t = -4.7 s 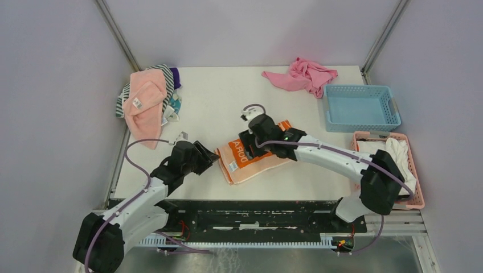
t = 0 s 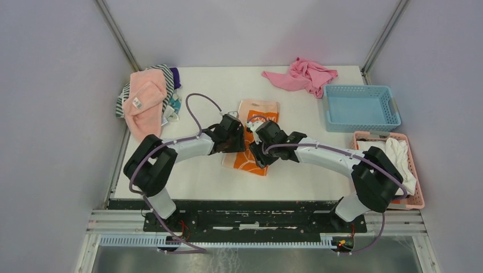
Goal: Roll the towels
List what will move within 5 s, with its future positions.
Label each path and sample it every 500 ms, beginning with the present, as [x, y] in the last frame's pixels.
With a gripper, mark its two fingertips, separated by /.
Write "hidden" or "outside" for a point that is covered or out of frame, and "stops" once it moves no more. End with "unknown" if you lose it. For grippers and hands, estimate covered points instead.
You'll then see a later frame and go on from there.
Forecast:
orange and peach printed towel: [253, 137] [248, 137] [248, 136] [248, 137] [248, 139] [247, 142] [245, 144] [244, 142] [244, 138] [245, 136] [247, 136]
robot's left gripper: [234, 149]/[245, 148] [216, 144]/[233, 140] [201, 160]/[215, 150] [206, 169]/[218, 156] [221, 173]/[229, 162] [217, 165]/[221, 161] [210, 163]/[210, 163] [195, 163]/[207, 151] [200, 169]/[213, 157] [208, 164]/[217, 155] [212, 157]/[220, 149]
robot's right gripper: [257, 164]/[264, 159] [244, 173]/[250, 163] [246, 181]/[250, 171] [247, 175]/[247, 175] [244, 176]/[244, 176] [244, 177]/[244, 177] [240, 180]/[240, 180] [240, 174]/[240, 174] [241, 170]/[241, 170] stops

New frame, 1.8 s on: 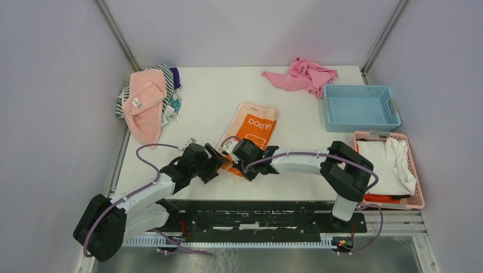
robot's left gripper: [218, 172]/[229, 160] [222, 167]/[227, 161] [212, 163]/[213, 162] [199, 164]/[209, 154] [198, 166]/[211, 154] [205, 167]/[215, 157] [211, 160]/[220, 151] [214, 155]/[221, 148] stops
robot's right gripper: [245, 175]/[245, 175] [243, 176]/[243, 176] [242, 180]/[242, 180] [240, 175]/[240, 175] [241, 173]/[241, 173] [241, 170]/[241, 170] [241, 170]/[241, 170] [240, 165]/[246, 163] [242, 171]/[249, 162] [241, 168]/[245, 160] [240, 169]/[240, 169]

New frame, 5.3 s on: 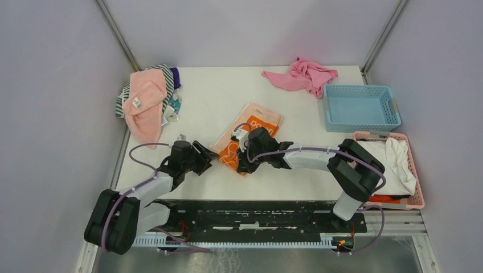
robot's left gripper: [211, 164]/[218, 155] [212, 161]/[220, 151] [218, 152]/[222, 147] stops
robot's right gripper: [238, 170]/[238, 170] [239, 170]/[239, 170] [241, 167]/[242, 167] [237, 169]/[243, 162] [241, 170]/[246, 162] [240, 169]/[245, 161] [236, 171]/[239, 166] [239, 172]/[242, 164] [240, 170]/[244, 162] [242, 162]/[247, 154] [241, 159]/[241, 159]

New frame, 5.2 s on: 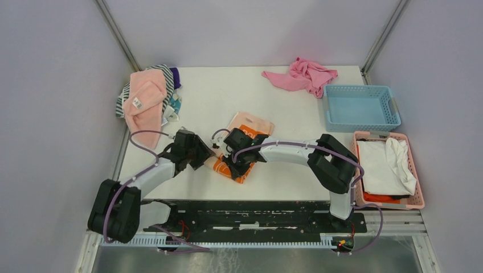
robot's left gripper: [205, 160]/[214, 153] [195, 166]/[208, 155] [203, 165]/[214, 156] [209, 164]/[214, 160] [208, 164]/[213, 160] [208, 164]/[213, 160] [205, 164]/[214, 157] [204, 162]/[215, 151] [212, 164]/[220, 152] [215, 161]/[221, 151] [215, 160]/[218, 155]
robot's right gripper: [234, 177]/[234, 177] [229, 176]/[229, 176] [231, 177]/[231, 177] [233, 175]/[235, 174] [230, 179]/[238, 168] [230, 181]/[235, 171] [235, 176]/[235, 176] [234, 174]/[234, 174] [235, 173]/[235, 173] [235, 173]/[235, 173] [238, 171]/[242, 170]

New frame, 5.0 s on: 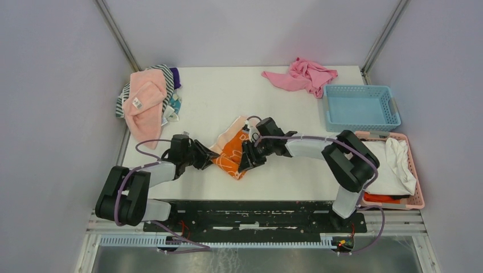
orange and peach printed towel: [240, 146] [241, 146] [241, 146] [241, 149] [238, 154] [235, 159] [238, 157] [241, 155] [241, 155] [239, 157] [236, 160]
robot's left gripper: [215, 160]/[218, 155] [215, 159]/[218, 155] [215, 160]/[219, 155] [211, 162]/[218, 153] [206, 163]/[215, 152] [210, 167]/[218, 157] [216, 164]/[223, 157] [217, 163]/[224, 156] [218, 163]/[225, 156] [212, 162]/[222, 151] [211, 170]/[221, 159]
robot's right gripper: [238, 171]/[244, 169] [226, 175]/[235, 162] [231, 178]/[236, 168] [234, 174]/[234, 174] [228, 180]/[228, 180] [230, 181]/[230, 181] [231, 181]/[241, 174] [226, 185]/[235, 171] [235, 180]/[239, 173] [232, 181]/[234, 179] [229, 183]/[230, 183]

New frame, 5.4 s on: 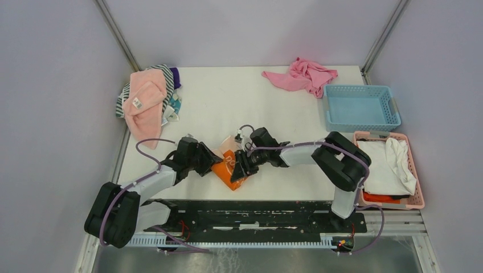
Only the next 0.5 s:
robot's right gripper: [231, 181]/[236, 179] [230, 183]/[241, 169]

